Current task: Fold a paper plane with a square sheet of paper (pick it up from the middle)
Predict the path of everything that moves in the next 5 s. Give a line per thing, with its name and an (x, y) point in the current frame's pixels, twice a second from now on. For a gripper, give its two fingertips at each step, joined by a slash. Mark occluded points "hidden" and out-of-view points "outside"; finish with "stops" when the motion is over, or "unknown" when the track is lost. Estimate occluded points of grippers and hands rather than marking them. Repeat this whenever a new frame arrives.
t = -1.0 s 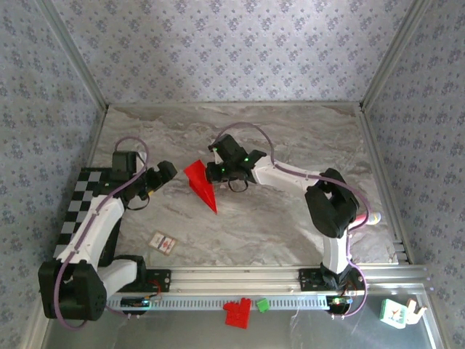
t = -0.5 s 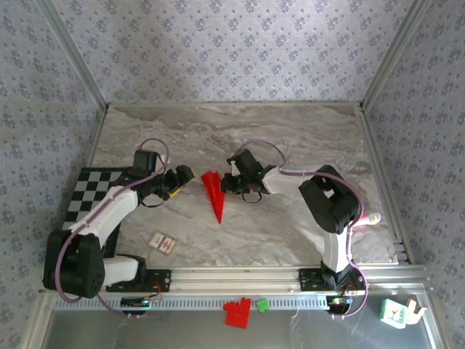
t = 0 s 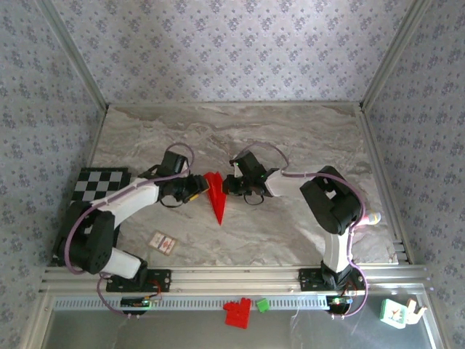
robot's left gripper: (198, 194)/(207, 188) (199, 195)/(206, 192) (195, 198)/(199, 196) (195, 200)/(198, 199) (204, 189)/(210, 186) (207, 202)/(217, 197) (211, 204)/(221, 199) (216, 209)/(226, 205) (216, 208)/(224, 204) (216, 207)/(222, 205) (217, 201)/(219, 201)
robot's right gripper: (224, 189)/(224, 189) (224, 189)/(225, 189) (225, 188)/(226, 188) (226, 188)/(226, 188) (226, 189)/(226, 189) (226, 189)/(226, 189) (227, 190)/(227, 190) (227, 191)/(227, 191) (227, 191)/(227, 191) (226, 191)/(228, 191) (238, 178)/(252, 183)

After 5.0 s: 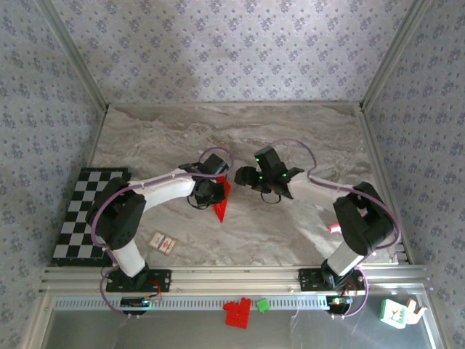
red paper plane: (220, 196) (227, 164) (231, 157) (231, 159) (230, 158) (231, 156) (232, 156) (231, 155) (228, 152) stops
robot's left gripper: (217, 201)/(219, 201) (224, 166)/(225, 166) (226, 163)/(231, 162) (227, 166)/(230, 166) (227, 165)/(228, 165) (225, 161)/(232, 161) (222, 161)/(232, 161) (222, 161)/(233, 160) (221, 158)/(233, 158) (205, 135)/(229, 132) (143, 152)/(170, 146)
robot's right gripper: (238, 178)/(252, 183) (265, 171)/(287, 179) (269, 169)/(291, 177) (269, 170)/(290, 178) (269, 170)/(290, 179) (268, 171)/(290, 179) (268, 171)/(290, 179) (269, 171)/(290, 180) (269, 171)/(291, 180) (279, 159)/(302, 166) (315, 147)/(343, 155)

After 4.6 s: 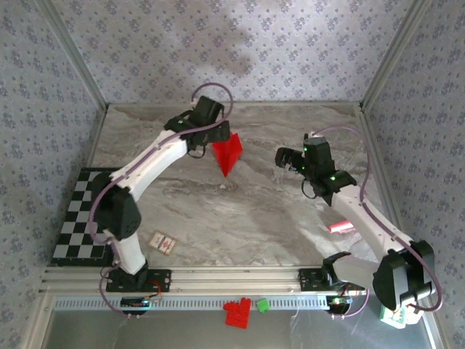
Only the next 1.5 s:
robot's left gripper: (195, 132)/(221, 130) (134, 158)/(161, 150) (127, 179)/(153, 174) (132, 171)/(156, 169)
robot's right gripper: (282, 153)/(307, 160) (320, 153)/(347, 161) (324, 175)/(350, 180) (310, 169)/(335, 169)

